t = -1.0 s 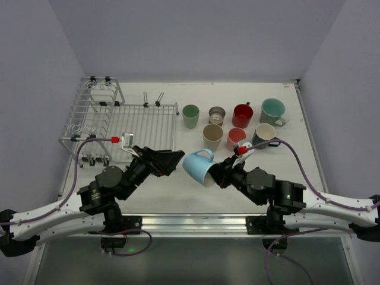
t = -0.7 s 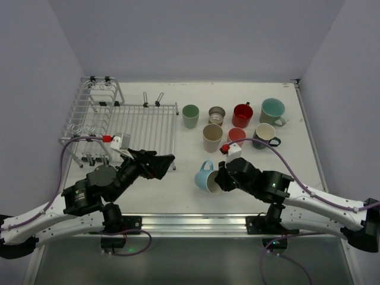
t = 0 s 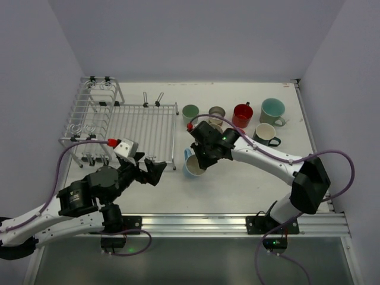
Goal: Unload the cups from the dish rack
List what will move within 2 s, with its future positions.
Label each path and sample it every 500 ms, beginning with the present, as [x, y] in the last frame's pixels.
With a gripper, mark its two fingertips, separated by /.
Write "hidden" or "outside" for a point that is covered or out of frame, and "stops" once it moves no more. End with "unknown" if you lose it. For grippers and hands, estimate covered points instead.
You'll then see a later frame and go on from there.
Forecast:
robot's left gripper: [146, 153]/[165, 163] [137, 151]/[157, 160] [138, 152]/[157, 161] [141, 149]/[161, 158] [138, 131]/[158, 143]
robot's right gripper: [201, 167]/[202, 166] [196, 164]/[198, 163] [195, 165]/[202, 161] [190, 148]/[210, 138] [257, 145]/[273, 134]

